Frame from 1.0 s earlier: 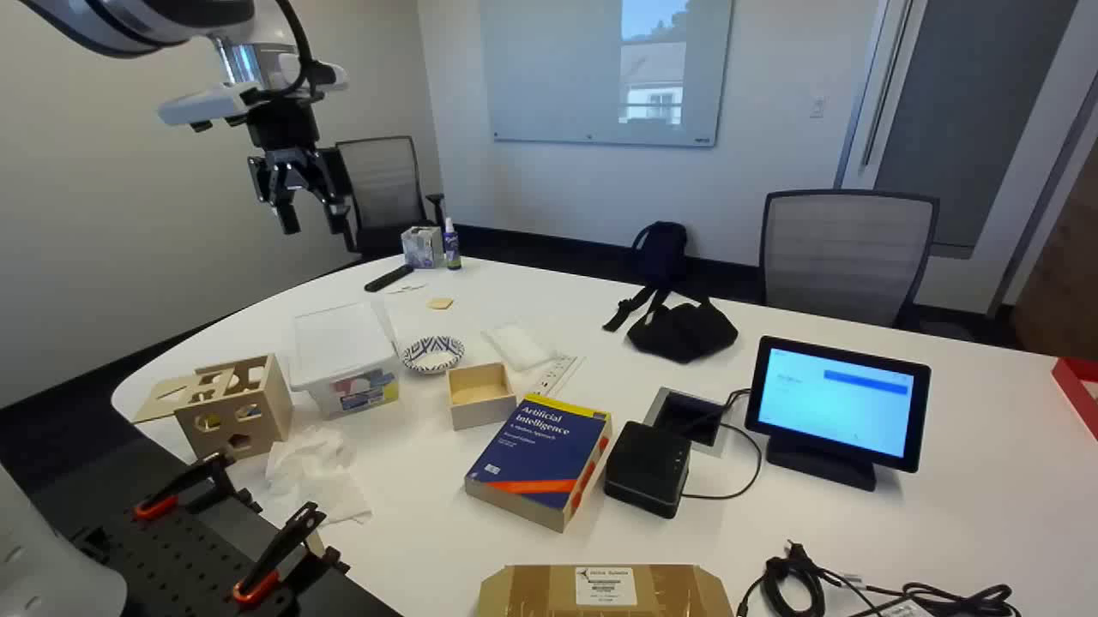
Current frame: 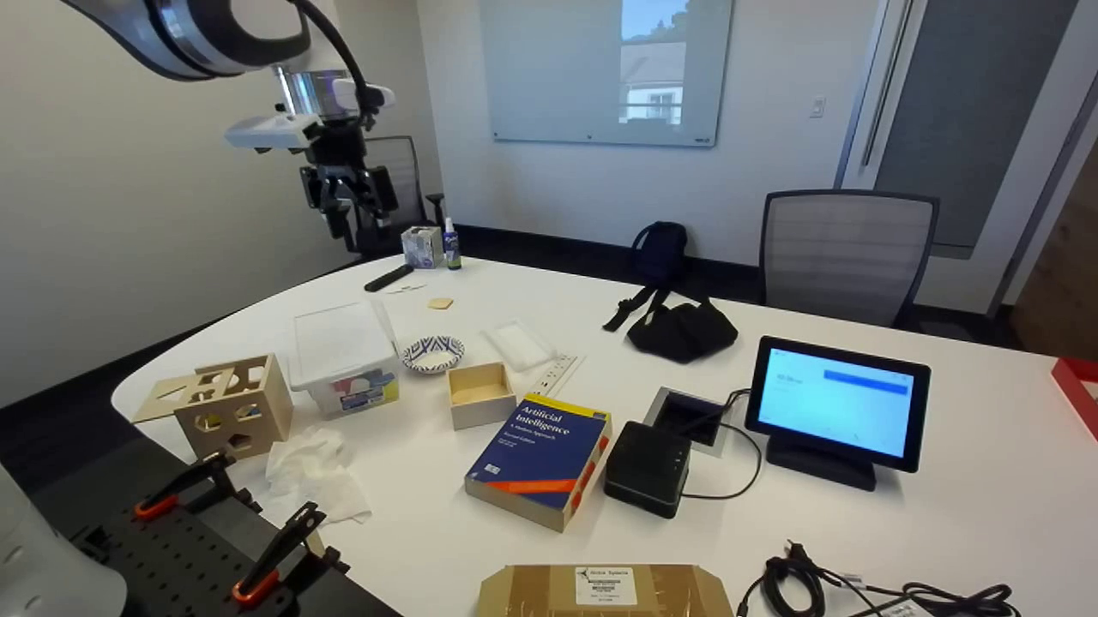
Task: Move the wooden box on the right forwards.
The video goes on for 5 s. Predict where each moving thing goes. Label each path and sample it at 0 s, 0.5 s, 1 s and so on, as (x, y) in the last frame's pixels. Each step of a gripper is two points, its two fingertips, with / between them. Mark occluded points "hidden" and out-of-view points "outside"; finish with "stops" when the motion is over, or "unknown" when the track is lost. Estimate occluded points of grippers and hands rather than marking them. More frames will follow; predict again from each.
small open wooden box: (480, 394) (480, 394) (480, 394) (480, 394) (480, 394) (480, 394) (479, 393) (477, 386) (476, 381) (461, 390) (452, 407)
gripper: (385, 242)/(342, 237) (445, 271)/(410, 259) (477, 315)/(451, 295) (496, 352)/(476, 328) (492, 387)/(478, 361) (495, 404)/(482, 377) (494, 406)/(486, 386) (492, 402)/(490, 398) (495, 394)/(495, 392) (480, 400)/(479, 398) (467, 433)/(466, 431)

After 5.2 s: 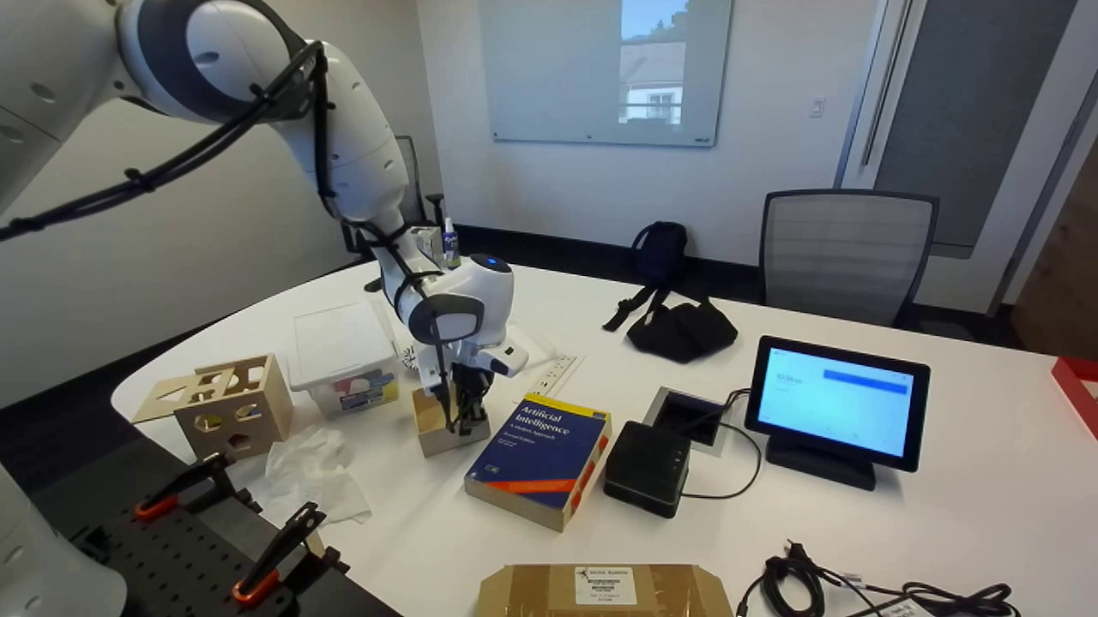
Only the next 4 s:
small open wooden box: (450, 416) (434, 425) (419, 434) (408, 436) (405, 435) (409, 447) (415, 463) stops
gripper: (466, 434)/(465, 432) (448, 442)/(448, 439) (433, 457)/(433, 454) (419, 463)/(419, 460) (410, 463)/(411, 459) (403, 472)/(405, 469) (400, 476)/(407, 467) (401, 476)/(422, 444) (411, 424)/(422, 387)

